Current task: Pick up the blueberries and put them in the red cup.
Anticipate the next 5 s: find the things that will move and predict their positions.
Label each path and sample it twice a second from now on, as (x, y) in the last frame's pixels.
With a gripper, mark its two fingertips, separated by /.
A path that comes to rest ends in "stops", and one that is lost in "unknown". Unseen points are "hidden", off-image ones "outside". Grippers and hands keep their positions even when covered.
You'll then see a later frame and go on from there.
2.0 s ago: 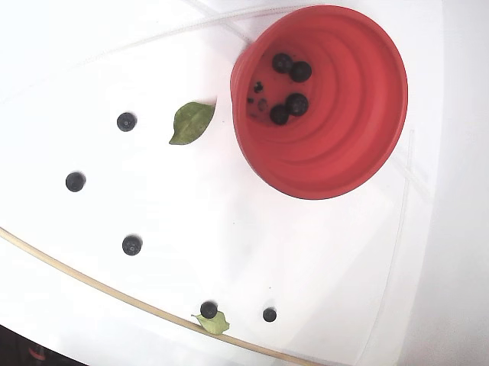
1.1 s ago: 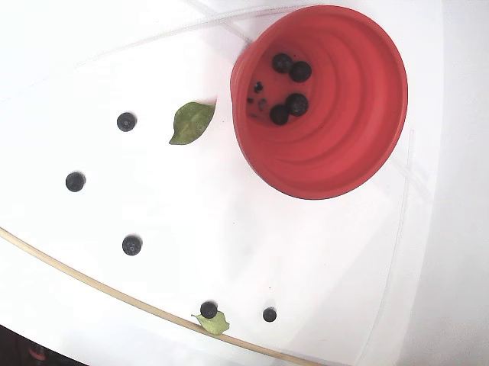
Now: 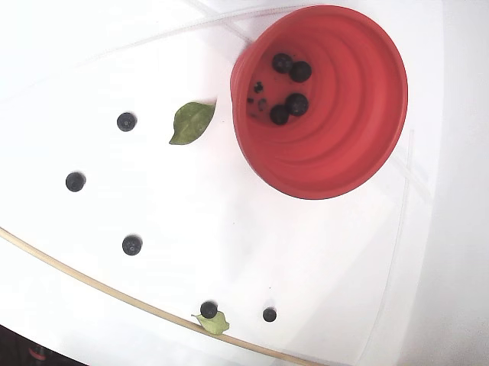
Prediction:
black gripper with pink fingertips: outside outside outside outside outside outside (324, 364)/(338, 364) (310, 362)/(324, 364) (293, 354)/(308, 364) (282, 344)/(299, 364) (277, 334)/(293, 357)

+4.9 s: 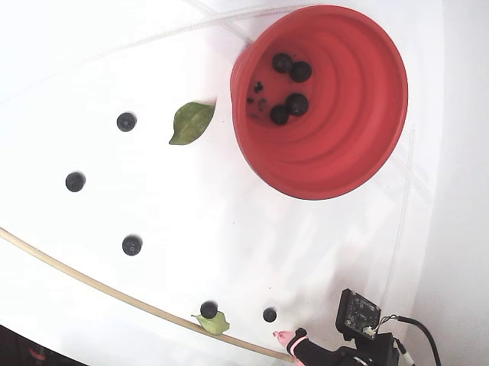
small blueberry: (270, 314) (270, 314) (270, 314) (270, 314) (270, 314) (270, 314) (270, 315) (275, 318) (286, 317) hidden hidden
black gripper with pink fingertips: (278, 336)/(295, 359) (272, 326)/(286, 348) (270, 307)/(285, 332) (265, 305)/(280, 329) (263, 304)/(276, 327) (260, 303)/(273, 325) (261, 305)/(272, 325) (266, 307)/(277, 325) (276, 307)/(289, 325) (295, 302)/(309, 319) (319, 286)/(335, 300)

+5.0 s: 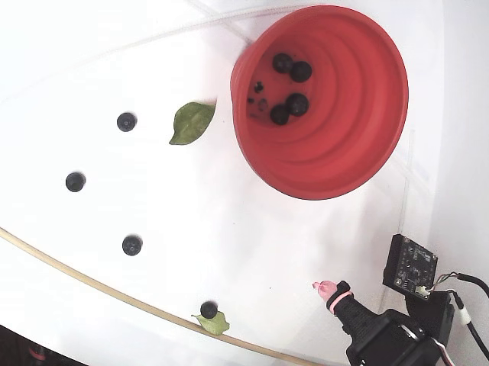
small blueberry: hidden hidden (361, 244) (371, 199) (354, 154) (266, 53) stops
black gripper with pink fingertips: (319, 286)/(335, 300) (334, 267)/(351, 277) (338, 235)/(363, 241) (354, 192)/(380, 197) (349, 164)/(378, 171) (333, 152)/(370, 163) (336, 195)/(370, 202) (334, 241)/(365, 244) (309, 300)/(342, 295) (269, 332)/(306, 325) (250, 345)/(288, 336)

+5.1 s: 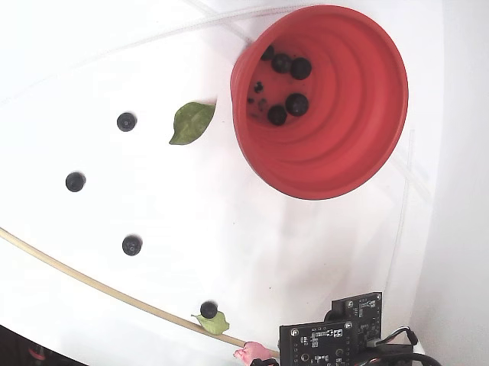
blueberry: (209, 310) (209, 310) (209, 310) (209, 310) (209, 310) (209, 310) (209, 310) (209, 310) (209, 310) (209, 310) (221, 304)
black gripper with pink fingertips: (246, 347)/(284, 338) (237, 346)/(275, 337) (219, 349)/(255, 339) (222, 334)/(256, 330) (215, 326)/(248, 325) (204, 322)/(236, 323) (194, 318)/(228, 320) (189, 316)/(221, 318) (190, 312)/(219, 316) (192, 309)/(218, 314) (205, 302)/(230, 308)

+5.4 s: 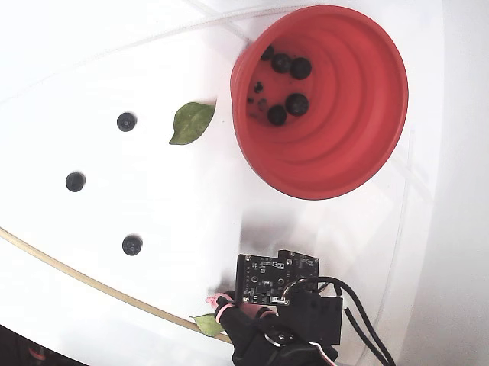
blueberry: (231, 299) (250, 298) (264, 303) (281, 299) (302, 278) (320, 248) (338, 218) (351, 188) (342, 146) (253, 66) (252, 66)
black gripper with pink fingertips: (215, 297)/(240, 303) (235, 296)/(259, 302) (249, 300)/(275, 305) (264, 297)/(291, 300) (285, 275)/(312, 280) (303, 244)/(331, 250) (321, 214)/(349, 221) (334, 184)/(364, 193) (342, 159)/(374, 169) (322, 154)/(359, 163) (288, 161)/(332, 164)

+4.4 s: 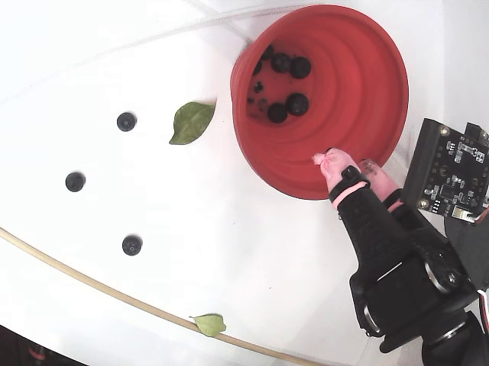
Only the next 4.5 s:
black gripper with pink fingertips: (329, 153)/(364, 163) (295, 158)/(336, 162) (261, 173)/(315, 169) (174, 207)/(229, 193) (87, 241)/(143, 218) (73, 227)/(124, 207) (85, 202)/(130, 190) (90, 179)/(134, 169) (94, 166)/(137, 158) (99, 155)/(141, 149)

